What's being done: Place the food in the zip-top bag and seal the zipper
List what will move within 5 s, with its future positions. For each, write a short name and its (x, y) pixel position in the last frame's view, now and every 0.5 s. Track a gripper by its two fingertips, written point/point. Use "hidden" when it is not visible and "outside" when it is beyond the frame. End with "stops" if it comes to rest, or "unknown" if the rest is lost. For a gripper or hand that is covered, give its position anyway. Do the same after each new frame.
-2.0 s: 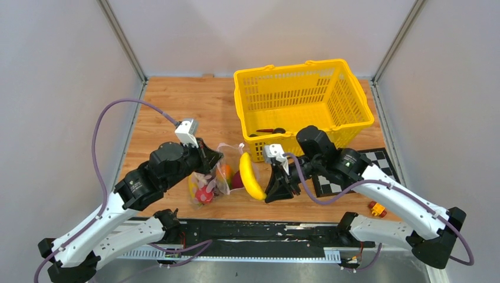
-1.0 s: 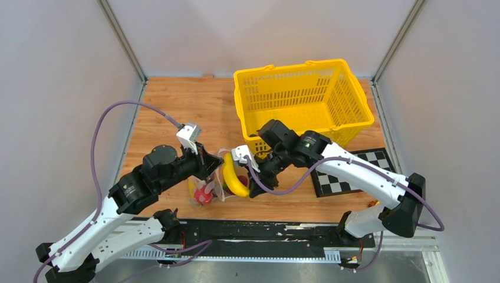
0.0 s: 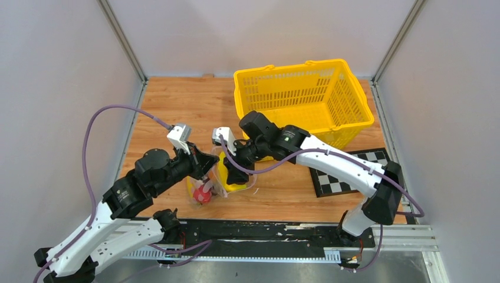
yellow banana: (227, 175) (226, 174) (225, 174) (223, 178) (233, 181) (241, 173) (238, 173) (237, 172) (241, 169) (243, 170) (245, 170)
clear zip-top bag with toy food: (219, 178) (220, 177) (220, 176) (225, 175) (239, 179) (241, 185) (241, 184) stops
robot's left gripper: (219, 157)/(219, 157) (216, 155)/(216, 155) (215, 155)/(215, 155) (222, 155)/(222, 155) (227, 158)/(229, 159) (231, 163)/(241, 171) (227, 166)/(236, 178) (225, 169)/(234, 184) (232, 172)/(242, 191) (234, 170)/(242, 183) (237, 176)/(237, 176)
robot's right gripper: (228, 182)/(229, 172) (250, 166)/(258, 155) (246, 169)/(246, 168) (235, 167)/(235, 167) (238, 165)/(238, 165) (252, 161)/(253, 161) (250, 159)/(250, 159) (248, 155)/(248, 155) (247, 150)/(247, 150) stops

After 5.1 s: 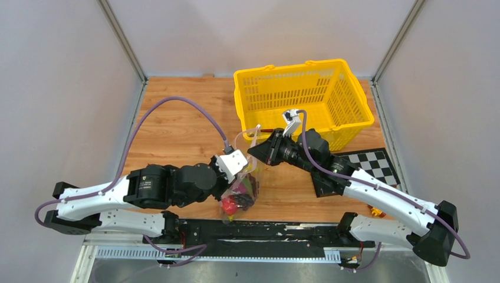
yellow banana: (245, 170) (250, 175) (247, 185) (243, 184) (239, 184) (242, 185) (243, 189) (241, 192) (240, 192) (238, 188) (238, 187)
clear zip-top bag with toy food: (241, 181) (240, 186) (246, 194) (246, 193) (242, 193) (244, 193) (246, 196) (244, 200) (242, 199) (239, 197) (239, 195)
robot's left gripper: (237, 176)/(237, 176) (233, 176)/(233, 176) (233, 179)/(233, 179) (228, 179)/(228, 179) (228, 179)/(228, 179) (234, 185)/(234, 185) (234, 188)/(234, 188) (231, 189)/(231, 189) (231, 186)/(231, 186) (231, 183)/(231, 183) (227, 180)/(227, 180)
robot's right gripper: (249, 150)/(249, 150) (259, 150)/(270, 141) (283, 170)/(294, 152) (280, 175)/(292, 157) (281, 177)/(285, 156) (279, 180)/(280, 159) (283, 175)/(283, 154) (283, 177)/(281, 167) (283, 179)/(281, 171) (281, 179)/(281, 176) (281, 177)/(281, 176)

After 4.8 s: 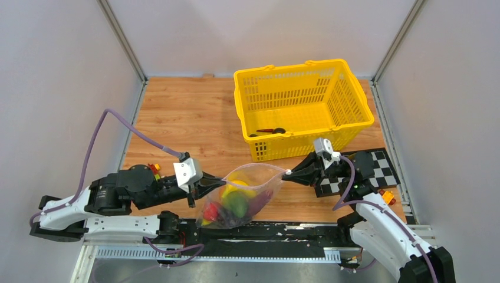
clear zip-top bag with toy food: (238, 197) (241, 192) (244, 188) (243, 190) (242, 195) stops
robot's left gripper: (227, 181)/(227, 181) (227, 177)/(227, 177) (212, 154)/(228, 175) (259, 150)/(272, 178) (277, 144)/(285, 168) (288, 162)/(290, 177) (284, 160)/(286, 170) (284, 165)/(285, 170) (285, 167)/(285, 167) (283, 165)/(283, 165) (264, 165)/(264, 165)
robot's right gripper: (281, 177)/(281, 176) (281, 176)/(280, 175) (279, 162)/(279, 162) (278, 165)/(278, 164) (278, 171)/(278, 170) (278, 172)/(278, 171) (278, 173)/(278, 172) (278, 173)/(278, 172) (278, 173)/(278, 172) (279, 169)/(279, 169) (279, 168)/(279, 167)

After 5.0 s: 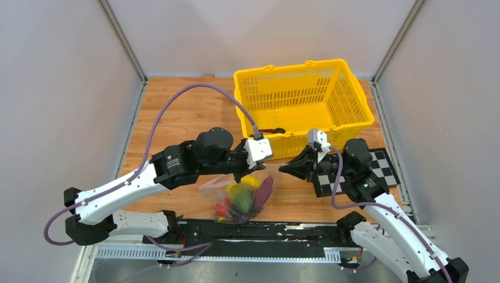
yellow banana: (245, 183) (247, 185) (247, 185) (249, 182) (251, 179) (254, 179) (257, 179) (259, 180) stops
clear zip-top bag with toy food: (241, 194) (244, 195) (244, 195) (248, 193) (252, 190) (254, 189) (256, 188) (258, 190) (260, 192) (260, 190) (260, 188)
robot's left gripper: (263, 165)/(263, 165) (269, 170)/(269, 170) (271, 171)/(271, 171) (269, 169)/(269, 169) (254, 167)/(254, 167) (247, 163)/(247, 163) (248, 163)/(248, 163) (259, 169)/(259, 169) (259, 169)/(259, 169) (254, 166)/(254, 166) (240, 162)/(240, 162)
robot's right gripper: (279, 168)/(279, 167) (278, 173)/(278, 156) (271, 178)/(270, 169) (271, 170)/(271, 169) (275, 161)/(276, 161) (279, 160)/(279, 159) (277, 164)/(280, 155) (266, 177)/(265, 160) (260, 177)/(260, 170) (261, 169)/(261, 168) (264, 163)/(264, 163)

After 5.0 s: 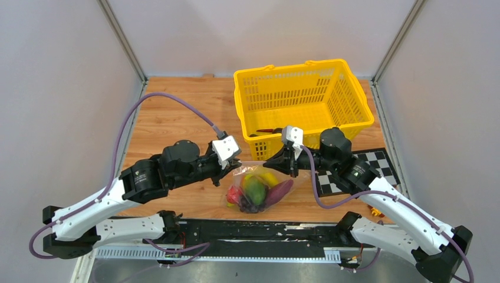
yellow banana: (261, 179) (261, 180) (259, 176) (239, 161) (228, 142) (225, 167) (226, 184) (238, 187) (242, 189) (242, 193) (238, 186)
clear zip-top bag with toy food: (260, 188) (261, 187) (258, 184) (238, 168) (228, 147) (228, 170) (229, 183) (231, 188) (235, 193) (234, 195) (230, 195)
yellow plastic basket: (302, 108) (302, 108) (302, 108) (302, 108) (302, 108) (302, 108) (302, 108) (303, 107) (313, 104) stops
robot's left gripper: (239, 162)/(239, 162) (229, 146)/(244, 168) (191, 135)/(216, 146) (162, 139)/(189, 140) (151, 146)/(177, 144) (149, 145)/(176, 143) (176, 158)/(199, 157) (188, 174)/(209, 172) (197, 180)/(217, 177) (204, 183)/(221, 180) (202, 170)/(217, 167)
robot's right gripper: (263, 163)/(264, 163) (264, 163)/(264, 162) (256, 162)/(256, 162) (227, 146)/(227, 146) (213, 128)/(213, 128) (220, 184)/(220, 183) (222, 182)/(223, 170) (218, 146)/(228, 137) (236, 159)/(249, 147) (234, 189)/(246, 177) (220, 167)/(234, 156)

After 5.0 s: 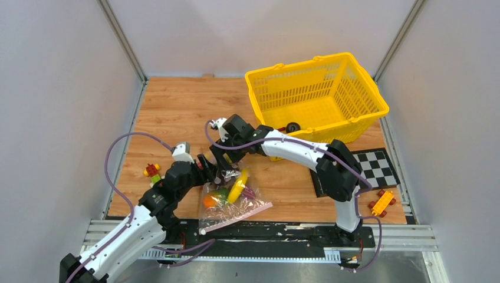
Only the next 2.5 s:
yellow banana: (238, 186) (238, 188) (238, 192) (237, 182) (237, 178) (237, 175)
clear zip-top bag with toy food: (230, 195) (228, 193) (229, 195) (228, 187) (227, 181) (227, 176)
robot's left gripper: (202, 170)/(217, 167) (196, 158)/(216, 154) (204, 181)/(222, 180) (207, 177)/(225, 175) (206, 156)/(225, 154) (174, 141)/(196, 137)
robot's right gripper: (220, 166)/(234, 155) (226, 153)/(240, 139) (231, 185)/(245, 174) (220, 167)/(235, 159) (218, 145)/(234, 136) (251, 122)/(271, 104)

